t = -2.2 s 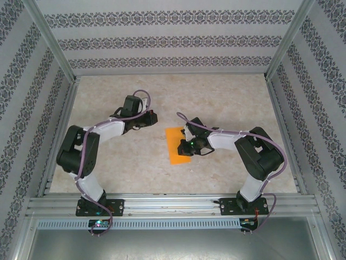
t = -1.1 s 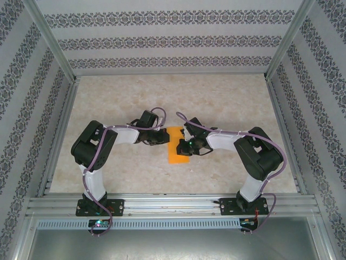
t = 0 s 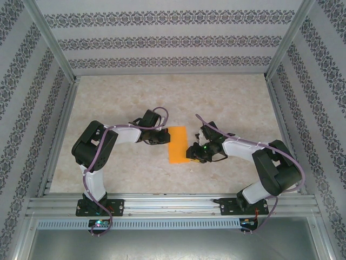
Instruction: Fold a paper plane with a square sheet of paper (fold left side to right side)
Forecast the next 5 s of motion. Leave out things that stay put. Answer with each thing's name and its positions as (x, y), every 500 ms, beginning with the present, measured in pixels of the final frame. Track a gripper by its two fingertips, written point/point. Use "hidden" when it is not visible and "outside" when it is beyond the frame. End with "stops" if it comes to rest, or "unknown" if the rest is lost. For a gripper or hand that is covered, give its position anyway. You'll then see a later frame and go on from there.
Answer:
robot's left gripper: (169, 141)/(170, 141) (169, 141)/(170, 141) (169, 139)/(169, 139) (170, 149)/(170, 149) stops
robot's right gripper: (187, 158)/(191, 160) (185, 159)/(191, 161) (185, 160)/(190, 162) (185, 160)/(190, 162) (186, 156)/(192, 159) (185, 158)/(191, 160) (183, 157)/(189, 160) (180, 156)/(186, 159) stops

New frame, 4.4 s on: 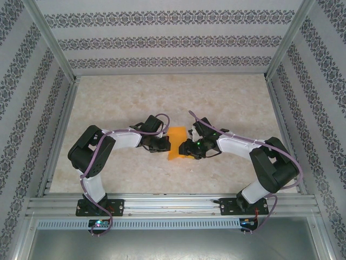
robot's left gripper: (170, 150)/(170, 150) (170, 150)/(170, 150) (170, 150)/(170, 150) (170, 150)/(170, 150) (170, 149)/(170, 149) (170, 149)/(170, 149) (166, 141)/(172, 141) (175, 153)/(184, 161) (179, 153)/(188, 164) (182, 157)/(182, 158) (180, 156)/(180, 156)
robot's right gripper: (180, 154)/(186, 156) (181, 154)/(187, 157) (182, 156)/(189, 159) (181, 152)/(187, 154) (182, 146)/(188, 148) (183, 141)/(186, 142) (184, 141)/(184, 141) (184, 141)/(184, 141) (184, 141)/(184, 141) (185, 142)/(185, 142) (192, 131)/(197, 134)

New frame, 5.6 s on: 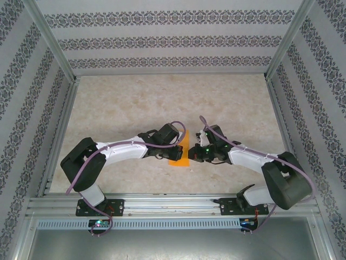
robot's left gripper: (180, 156)/(180, 156) (179, 154)/(179, 154) (175, 154)/(175, 154) (173, 153)/(173, 153) stops
robot's right gripper: (187, 157)/(188, 157) (186, 161)/(186, 161) (187, 162)/(187, 162) (187, 162)/(187, 162) (187, 162)/(187, 162) (187, 162)/(187, 162) (187, 162)/(187, 162) (187, 162)/(187, 162) (187, 162)/(187, 162) (184, 152)/(184, 153) (178, 153)/(178, 153)

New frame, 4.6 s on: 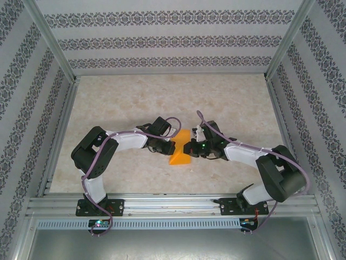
robot's left gripper: (173, 152)/(173, 152) (173, 152)/(173, 152) (173, 152)/(173, 152) (173, 152)/(173, 152) (171, 150)/(173, 151) (169, 152)/(170, 152) (175, 159)/(175, 159) (174, 161)/(174, 161) stops
robot's right gripper: (182, 152)/(182, 152) (178, 152)/(178, 152) (177, 152)/(177, 152) (178, 154)/(178, 154) (179, 154)/(179, 154) (179, 154)/(179, 154) (179, 154)/(179, 154) (179, 154)/(179, 154) (179, 154)/(179, 154) (179, 154)/(179, 154) (176, 156)/(176, 156)

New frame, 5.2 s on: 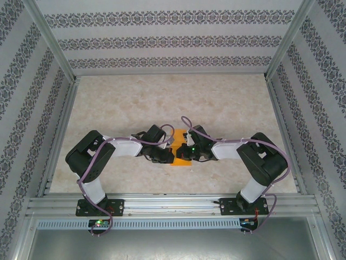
robot's left gripper: (173, 162)/(174, 162) (173, 162)/(173, 162) (173, 162)/(174, 162) (173, 162)/(174, 162) (173, 162)/(173, 162) (176, 158)/(176, 158) (179, 157)/(179, 157) (178, 159)/(178, 159) (176, 161)/(176, 162) (174, 164)/(174, 164) (170, 167)/(171, 167)
robot's right gripper: (176, 156)/(176, 156) (180, 153)/(180, 153) (188, 148)/(188, 148) (194, 143)/(194, 143) (184, 150)/(184, 150) stops

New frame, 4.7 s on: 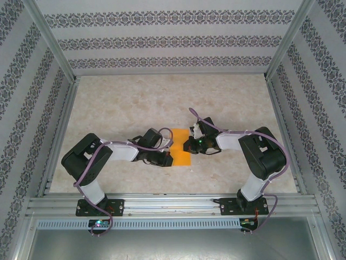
orange paper sheet: (180, 147) (180, 147) (180, 147) (180, 147) (180, 146) (180, 146) (181, 140) (181, 132) (180, 122) (180, 112) (179, 105)
robot's left gripper: (173, 165)/(173, 165) (167, 168)/(168, 168) (165, 153)/(171, 152) (171, 151)/(174, 150) (172, 149)/(172, 149) (172, 148)/(172, 148) (168, 147)/(173, 146) (152, 125)/(164, 127) (160, 114)/(166, 117) (168, 115)/(171, 117) (170, 114)/(171, 115)
robot's right gripper: (184, 150)/(184, 150) (183, 150)/(184, 150) (184, 138)/(194, 141) (186, 141)/(197, 145) (186, 142)/(193, 145) (179, 144)/(185, 147) (181, 143)/(181, 143) (186, 123)/(186, 123) (191, 104)/(191, 104) (184, 108)/(184, 108) (183, 108)/(183, 108)

